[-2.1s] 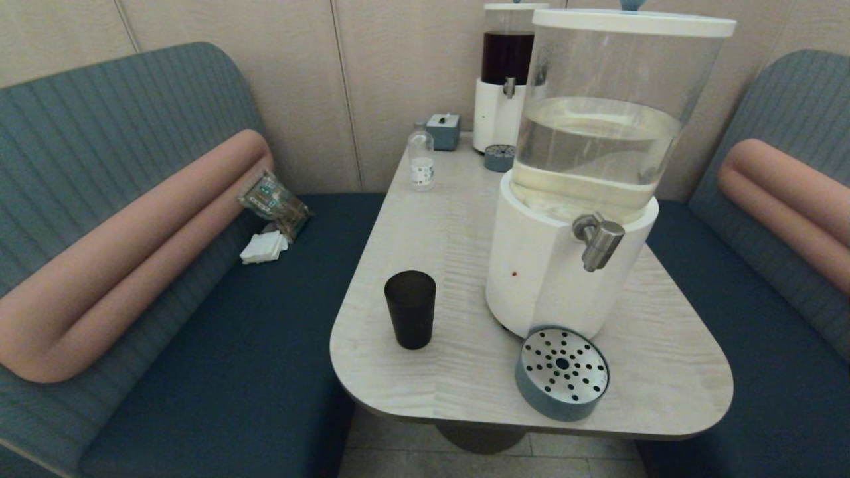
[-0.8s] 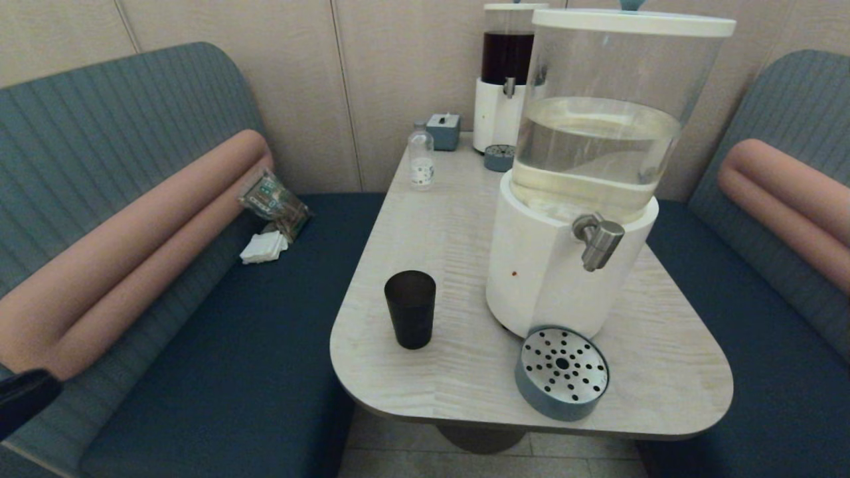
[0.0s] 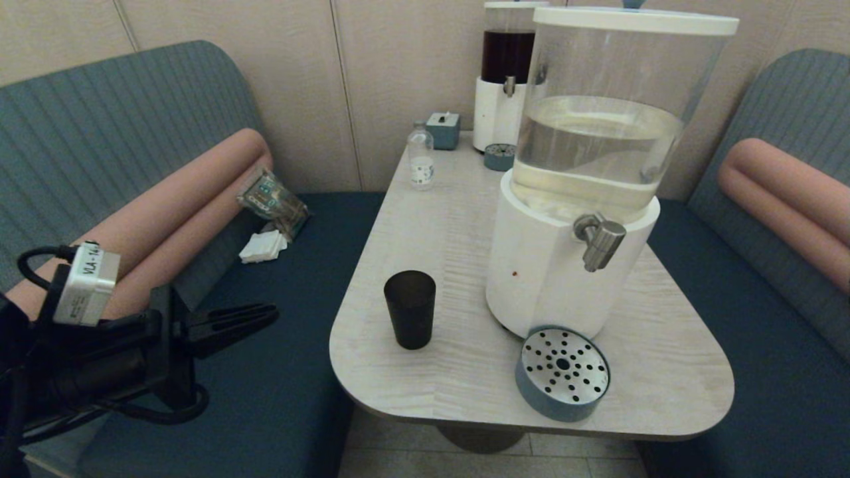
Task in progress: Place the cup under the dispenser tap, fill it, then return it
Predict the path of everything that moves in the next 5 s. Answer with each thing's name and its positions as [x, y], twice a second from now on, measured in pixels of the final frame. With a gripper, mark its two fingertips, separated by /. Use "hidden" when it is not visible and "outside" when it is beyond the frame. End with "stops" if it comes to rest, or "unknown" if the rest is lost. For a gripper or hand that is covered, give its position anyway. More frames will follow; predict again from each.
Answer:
black plastic cup: [412, 309] [412, 309] [412, 309] [412, 309] [412, 309] [412, 306] [412, 299] [409, 294] [421, 299] [465, 310] [521, 319]
robot's left gripper: [270, 304]/[271, 307] [278, 293]/[289, 329] [309, 291]/[320, 334] [350, 292]/[361, 336] [385, 288]/[401, 331] [398, 277]/[418, 319] [404, 273]/[426, 312] [409, 279]/[422, 302] [404, 282]/[417, 306] [467, 297]/[486, 331] [522, 303]/[545, 341]

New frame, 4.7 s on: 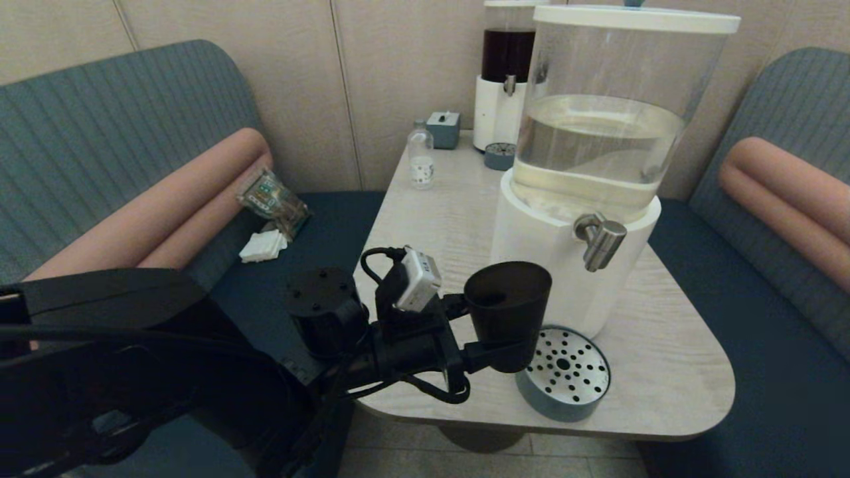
black plastic cup: [507, 315] [532, 322] [552, 328] [558, 329] [564, 330] [572, 331] stops
robot's left gripper: [504, 297]/[526, 334] [528, 305]/[551, 341] [549, 311]/[571, 346] [553, 312]/[575, 345] [553, 315]/[576, 349] [553, 313]/[586, 364] [548, 315]/[585, 374] [531, 332]/[571, 400] [496, 373]/[535, 458] [399, 374]/[431, 443] [191, 262]/[193, 263]

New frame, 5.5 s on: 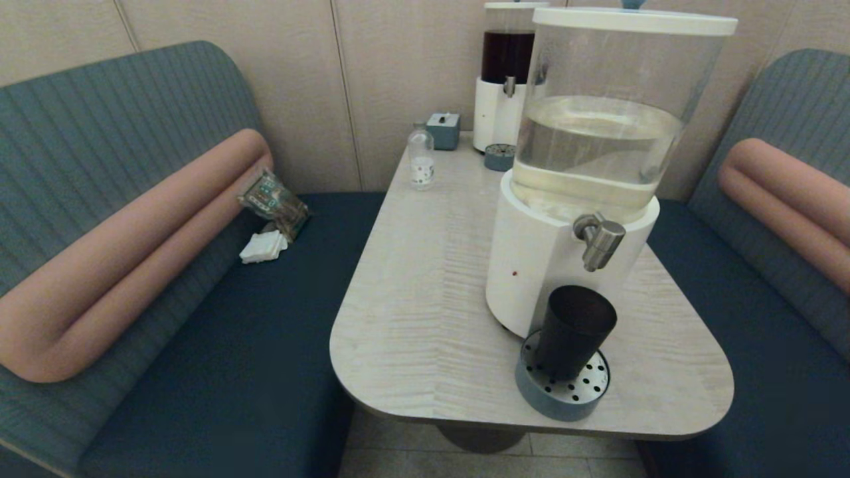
robot's right gripper: outside outside outside outside outside outside outside [712, 220]/[714, 220] [638, 225]/[639, 225] [617, 213]/[619, 213] [611, 214]/[612, 214]

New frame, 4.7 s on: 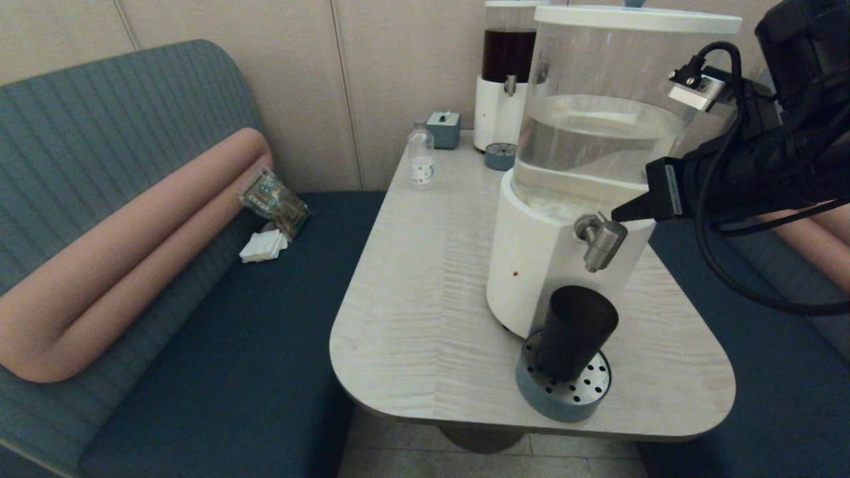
metal dispenser tap: [599, 239] [598, 238] [595, 238] [589, 239] [582, 240] stops
robot's right gripper: [614, 209]/[616, 209] [607, 215]/[609, 215] [597, 212]/[598, 213] [585, 218]/[586, 218] [577, 219]/[578, 219] [573, 218]/[574, 218] [570, 214]/[571, 214] [569, 202]/[570, 202] [578, 179]/[579, 179] [591, 187]/[592, 187] [590, 191]/[591, 191]

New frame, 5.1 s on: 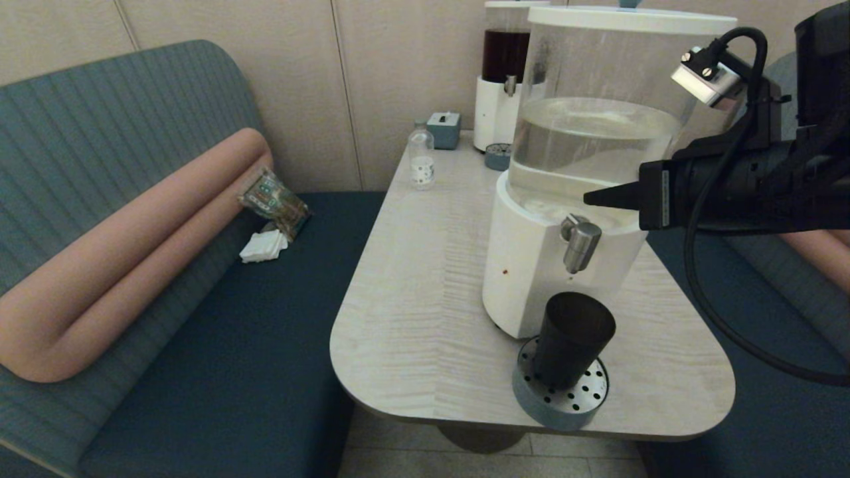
robot's right gripper: [590, 191]/[591, 191] [584, 197]/[585, 197] [580, 201]/[581, 201] [577, 204]/[578, 204] [575, 207]/[576, 207] [570, 208]/[571, 208] [564, 209]/[565, 209] [566, 207]/[567, 207] [596, 188]/[597, 188] [682, 186]/[683, 186] outside

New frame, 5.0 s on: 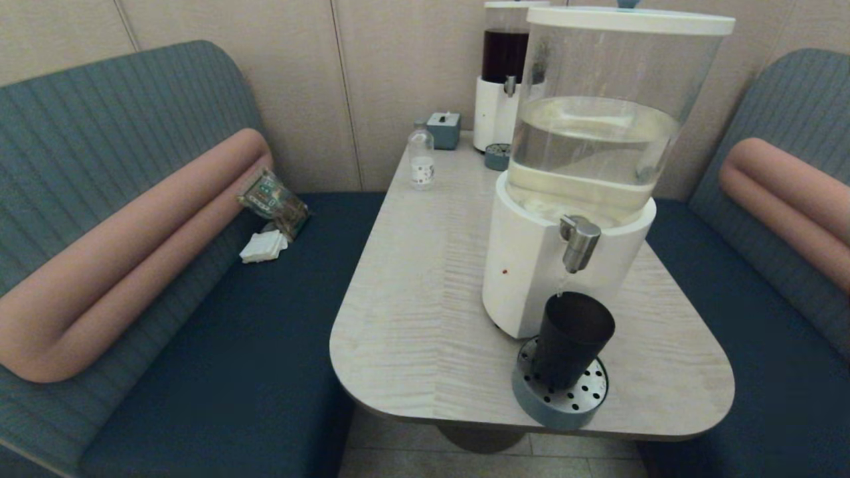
robot's left gripper: outside outside outside outside outside outside outside outside [280, 155]/[280, 154] [404, 207]/[405, 208] [486, 201]/[487, 202]

